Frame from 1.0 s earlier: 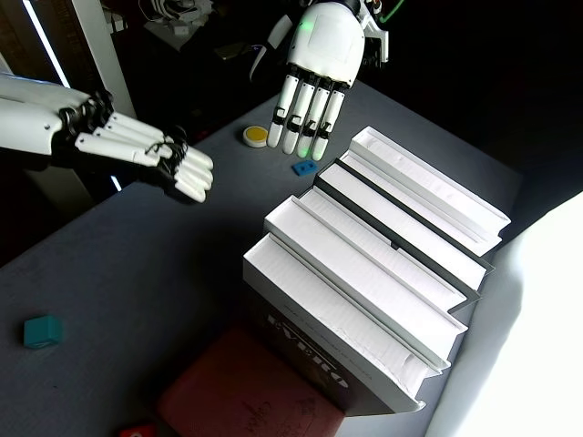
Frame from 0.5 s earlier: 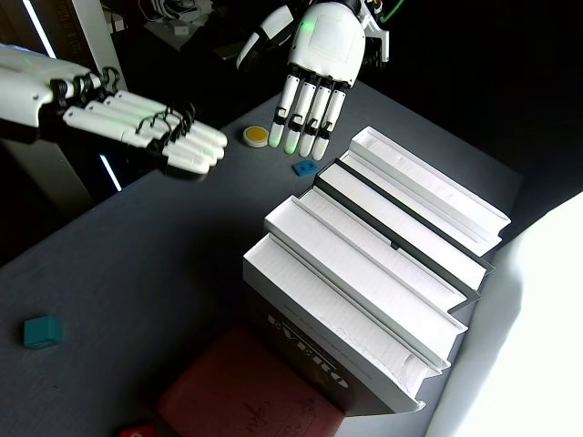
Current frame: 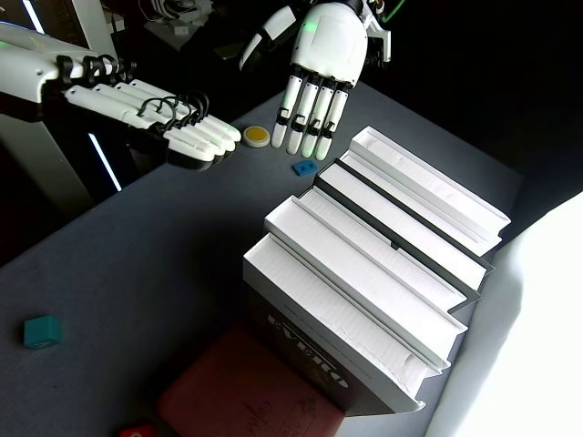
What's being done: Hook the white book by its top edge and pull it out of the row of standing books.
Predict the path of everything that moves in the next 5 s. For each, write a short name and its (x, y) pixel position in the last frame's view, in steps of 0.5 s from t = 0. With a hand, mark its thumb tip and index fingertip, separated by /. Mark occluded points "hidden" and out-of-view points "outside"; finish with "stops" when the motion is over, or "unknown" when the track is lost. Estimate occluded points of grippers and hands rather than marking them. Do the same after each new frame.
white hardcover book: (350, 307) (350, 307) (350, 307) (350, 307) (347, 304) (342, 300) (342, 300) (342, 300) (329, 287) (312, 272) (296, 257)
left robot hand: (155, 129)/(239, 137) (176, 137)/(268, 149) (208, 160)/(307, 184) (231, 171)/(319, 207) (230, 166)/(313, 205) (217, 155)/(300, 190) (224, 156)/(303, 200) (232, 158)/(305, 210) (216, 150)/(285, 199) (195, 140)/(258, 182) (173, 129)/(231, 166)

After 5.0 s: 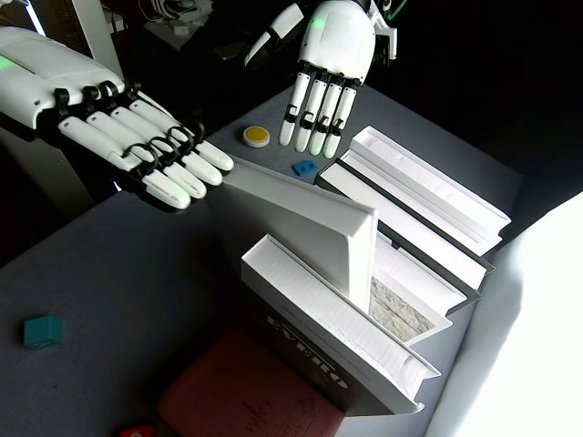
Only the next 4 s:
white hardcover book: (296, 257) (284, 244) (277, 238) (267, 235) (249, 239) (242, 246) (239, 251) stops
left robot hand: (173, 129)/(231, 166) (165, 125)/(220, 153) (160, 124)/(213, 148) (151, 129)/(203, 154) (136, 148)/(184, 180) (130, 161)/(176, 194) (121, 149)/(170, 181) (115, 115)/(177, 141) (128, 80)/(197, 99)

